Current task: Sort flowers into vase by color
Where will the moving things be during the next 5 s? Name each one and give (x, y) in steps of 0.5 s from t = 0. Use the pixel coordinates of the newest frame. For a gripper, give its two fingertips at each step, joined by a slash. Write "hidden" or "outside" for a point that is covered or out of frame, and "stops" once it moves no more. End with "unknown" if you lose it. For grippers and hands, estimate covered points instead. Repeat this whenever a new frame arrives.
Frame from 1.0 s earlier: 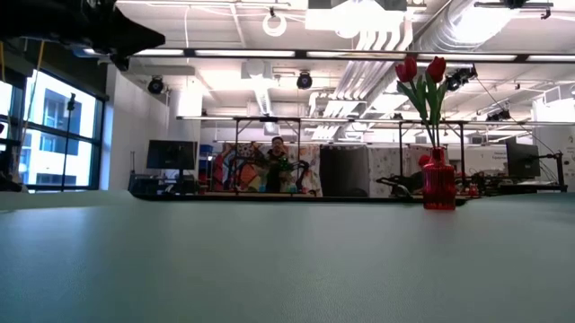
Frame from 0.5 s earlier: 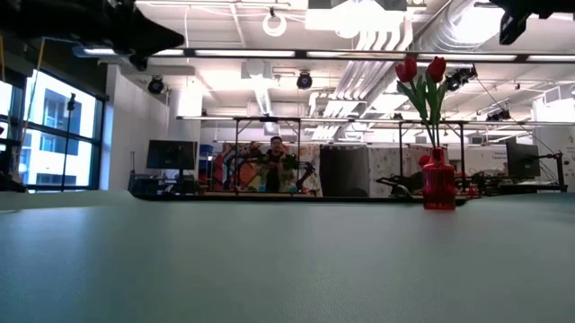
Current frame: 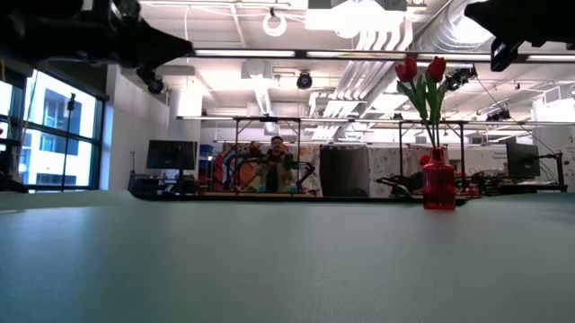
robot's left gripper: (196, 49)/(196, 49) (159, 59)/(159, 59) (158, 92)/(158, 92) (154, 88)/(154, 88) (155, 91)/(155, 91) (154, 87)/(154, 87) (152, 84)/(152, 84) (151, 84)/(151, 84) (153, 97)/(153, 97) (154, 103)/(154, 103) (154, 103)/(154, 103)
robot's right gripper: (464, 14)/(464, 14) (469, 13)/(469, 13) (464, 30)/(464, 30) (464, 33)/(464, 33) (451, 61)/(451, 61) (447, 69)/(447, 69) (450, 74)/(450, 74) (452, 65)/(452, 65) (450, 81)/(450, 81) stops

